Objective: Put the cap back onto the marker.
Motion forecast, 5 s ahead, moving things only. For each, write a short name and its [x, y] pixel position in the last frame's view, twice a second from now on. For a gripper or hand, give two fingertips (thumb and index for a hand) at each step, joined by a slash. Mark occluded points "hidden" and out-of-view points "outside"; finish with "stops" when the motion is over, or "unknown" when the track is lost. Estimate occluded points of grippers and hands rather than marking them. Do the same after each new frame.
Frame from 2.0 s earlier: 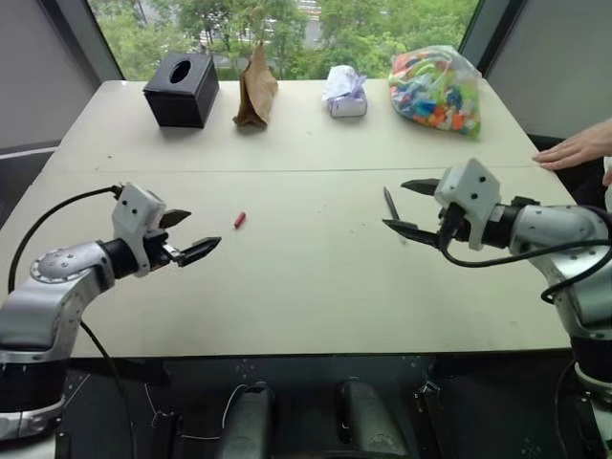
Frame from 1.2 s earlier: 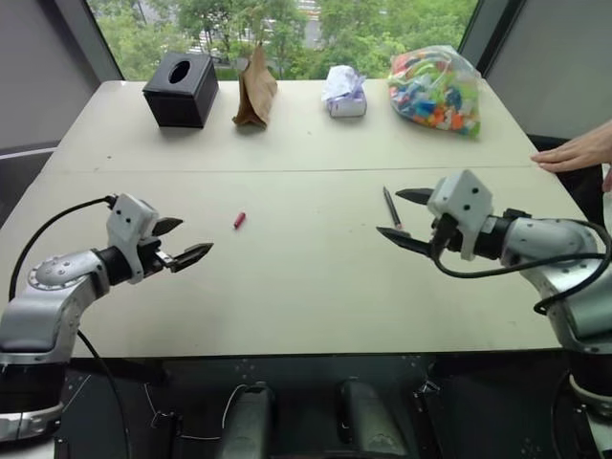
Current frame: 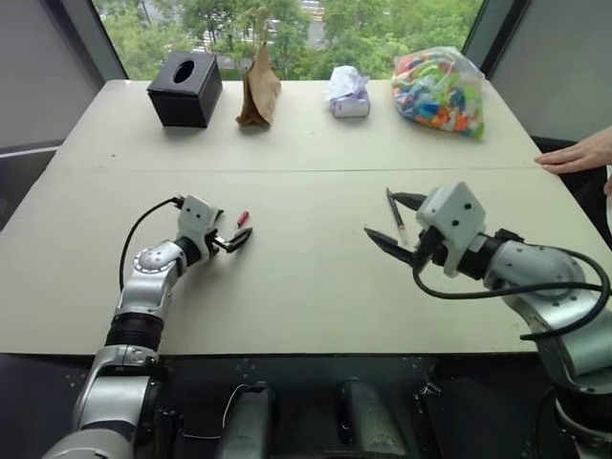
red marker cap: [240, 220] [238, 220] [236, 221] [242, 233] [249, 239] [252, 241] [250, 237] [268, 233] [282, 227] [286, 225] [290, 228]
black marker: [394, 214] [394, 214] [394, 214] [394, 214] [394, 214] [393, 214] [392, 215] [364, 212] [348, 226] [347, 229] [345, 233]
left gripper: [225, 210]/[252, 228] [232, 210]/[250, 222] [239, 214]/[243, 219] [247, 226]/[250, 232] [256, 233]/[259, 239] [258, 234]/[261, 241] [256, 230]/[260, 238] [276, 227]/[278, 234] [291, 222]/[292, 229] [294, 220]/[295, 228] [298, 223]/[299, 231]
right gripper: [389, 195]/[363, 228] [391, 200]/[365, 232] [392, 204]/[365, 235] [396, 203]/[370, 226] [401, 203]/[374, 215] [398, 203]/[378, 209] [390, 203]/[384, 206] [355, 204]/[351, 211] [337, 220]/[335, 229] [336, 224]/[334, 233] [334, 227]/[332, 236]

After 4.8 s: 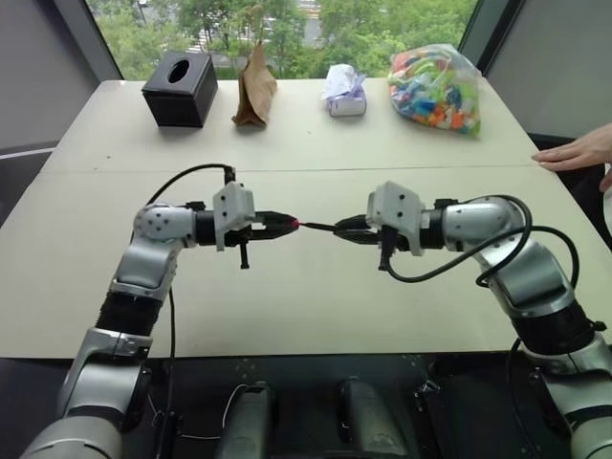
red marker cap: [289, 225] [292, 234] [294, 241] [292, 241] [291, 233] [292, 234] [293, 240] [290, 245] stops
black marker: [346, 229] [343, 237] [340, 242] [338, 242] [338, 233] [339, 235] [338, 241] [336, 246] stops
left gripper: [296, 219]/[297, 228] [301, 229]/[301, 237] [302, 237]/[302, 245] [301, 238]/[301, 246] [300, 228]/[300, 237] [302, 230]/[302, 239] [302, 236]/[302, 245] [299, 241]/[300, 250] stops
right gripper: [335, 225]/[333, 233] [333, 232]/[331, 240] [331, 237]/[329, 246] [328, 238]/[328, 246] [328, 228]/[327, 237] [330, 230]/[329, 239] [328, 236]/[327, 245] [325, 241]/[324, 250] stops
human hand: [601, 190]/[539, 164] [601, 188]/[539, 164] [601, 187]/[539, 164] [598, 185]/[539, 164] [586, 180]/[538, 164] [592, 181]/[539, 167] [600, 188]/[545, 172] [600, 191]/[544, 172] [606, 190]/[545, 172] [571, 180]/[547, 167] [564, 182]/[521, 168]

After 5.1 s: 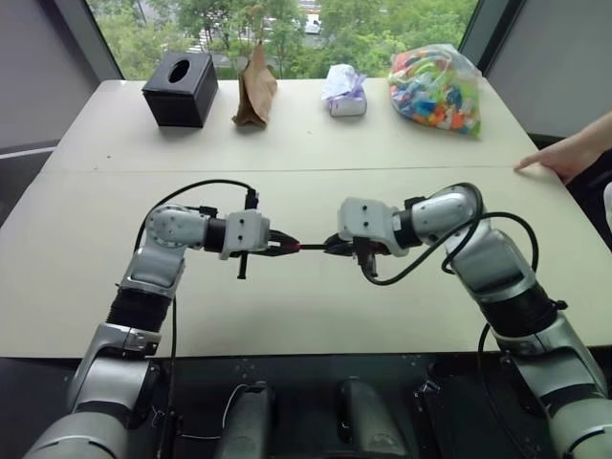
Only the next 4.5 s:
red marker cap: [290, 247] [293, 245] [295, 243] [298, 240] [295, 246] [317, 232] [393, 184] [426, 199] [459, 214] [479, 227]
black marker: [335, 248] [337, 246] [339, 244] [341, 241] [338, 244] [361, 233] [422, 208] [448, 224] [474, 241] [489, 257]
left gripper: [299, 243]/[299, 251] [302, 241]/[302, 249] [305, 239]/[305, 248] [308, 237]/[308, 245] [313, 224]/[313, 256] [284, 214]/[288, 262] [284, 196]/[302, 236] [292, 201]/[310, 241] [300, 206]/[317, 245] [308, 210]/[324, 249]
right gripper: [324, 243]/[323, 251] [327, 241]/[326, 250] [330, 239]/[329, 248] [331, 237]/[331, 245] [328, 240]/[328, 249] [349, 229]/[348, 237] [417, 201]/[412, 208] [445, 217]/[438, 223] [472, 233]/[464, 238] [510, 244]/[474, 249]

